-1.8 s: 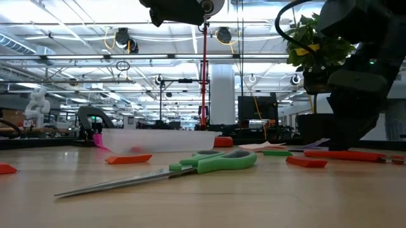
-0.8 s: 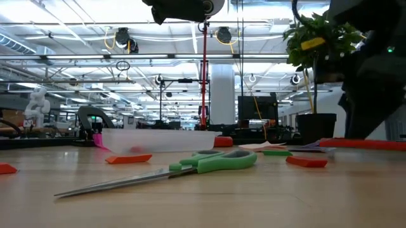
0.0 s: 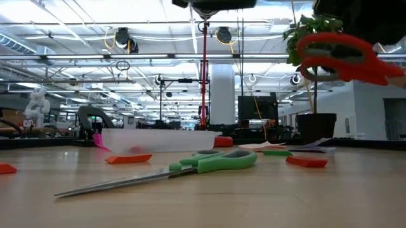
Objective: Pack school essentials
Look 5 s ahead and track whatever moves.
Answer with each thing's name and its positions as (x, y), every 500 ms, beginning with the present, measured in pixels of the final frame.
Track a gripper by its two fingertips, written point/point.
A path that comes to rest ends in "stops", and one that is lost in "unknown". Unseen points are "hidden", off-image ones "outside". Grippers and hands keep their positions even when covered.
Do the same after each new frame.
red-handled scissors: (367, 65) (363, 37) (360, 20) (359, 19) (358, 18) (354, 24) (329, 37) (272, 47) (211, 56) (168, 74) (159, 98)
robot's left gripper: outside outside outside outside outside outside outside outside (178, 20)/(178, 21) (149, 44)/(148, 46) (145, 72)/(145, 74)
robot's right gripper: (331, 58)/(324, 68) (327, 8)/(317, 24) outside/(313, 12) outside/(312, 11) outside/(312, 11) outside/(291, 30) outside/(299, 8) outside/(320, 5) outside/(320, 6) outside/(322, 13) outside/(321, 13)

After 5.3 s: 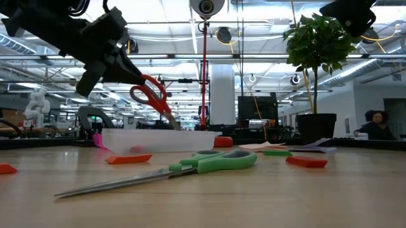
red-handled scissors: (159, 105) (164, 114) (165, 132) (165, 144) stops
green-handled scissors: (181, 169) (181, 169) (181, 169) (181, 169) (181, 169) (181, 169) (181, 169) (180, 169) (179, 165) (200, 148) (240, 88)
robot's left gripper: (146, 80)/(146, 82) (148, 94)/(147, 96) (146, 97)/(143, 104) (146, 98)/(143, 104) (157, 81)/(157, 84) (159, 67)/(158, 69) (154, 73)/(153, 74) stops
robot's right gripper: outside/(321, 13) outside/(321, 13) outside/(321, 13) outside/(321, 13) outside/(314, 17) (290, 32)/(270, 55) (255, 104)/(237, 107) (246, 159)/(232, 152) (252, 186)/(244, 181) (252, 175)/(249, 174) (267, 86)/(264, 87)

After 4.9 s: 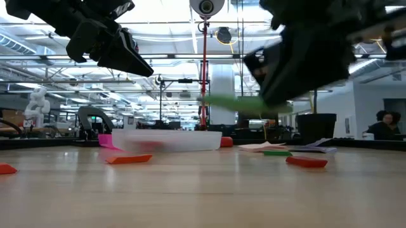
green-handled scissors: (233, 103) (265, 28) hidden hidden hidden hidden hidden hidden hidden hidden (221, 9)
robot's left gripper: (153, 71)/(152, 73) (163, 55)/(162, 55) (177, 12)/(177, 8) outside outside outside outside outside outside outside outside
robot's right gripper: (260, 106)/(257, 107) outside outside outside outside outside outside outside outside outside outside

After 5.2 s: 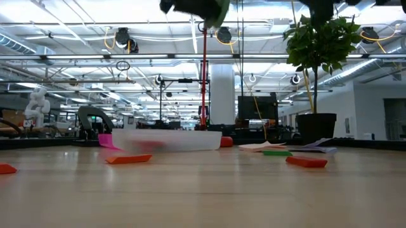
green-handled scissors: (221, 9) (193, 59) (167, 108) (164, 111) (163, 112) (161, 114) (160, 120) (162, 129) (164, 138) stops
robot's left gripper: (217, 16)/(221, 14) (173, 80)/(176, 81) (154, 118)/(156, 118) (149, 123)/(151, 123) (147, 124)/(149, 124) (145, 124)/(147, 124) (139, 130)/(141, 130) (140, 129)/(143, 129) (142, 96)/(143, 93) (35, 51)/(23, 27) outside
robot's right gripper: outside outside/(286, 16) outside/(286, 16) outside/(286, 16) outside/(286, 16) outside/(286, 15) outside/(285, 14) outside/(285, 14) outside/(285, 14) stops

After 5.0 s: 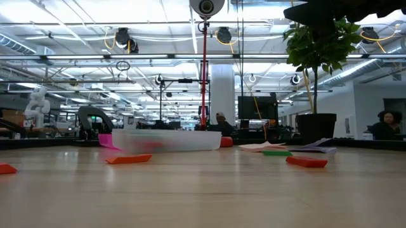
blue-handled scissors: hidden hidden hidden hidden hidden hidden (3, 155) (3, 155) (3, 155) (3, 150) (3, 139)
robot's right gripper: outside/(283, 16) (285, 3)/(277, 18) (284, 4)/(276, 18) (284, 4)/(276, 19) (285, 4)/(277, 20) (285, 5)/(277, 20) stops

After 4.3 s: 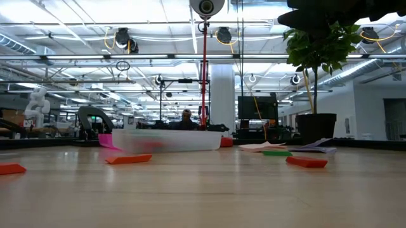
blue-handled scissors: (3, 155) (3, 143) (3, 132) (44, 96) (117, 84) (145, 86) (156, 97) (163, 111) (167, 119) (167, 126) (167, 129)
robot's left gripper: outside outside outside outside (94, 91)/(95, 88) (124, 93)/(125, 90) (134, 102)/(137, 101) (145, 117)/(147, 117) (146, 120)/(148, 121) (144, 124)/(147, 125) (149, 124)/(150, 124)
robot's right gripper: (285, 7)/(277, 22) (285, 7)/(278, 22) (285, 7)/(278, 22) (285, 7)/(278, 22) (286, 10)/(278, 24) (284, 18)/(280, 24) (284, 25)/(282, 30) (286, 30)/(284, 35) stops

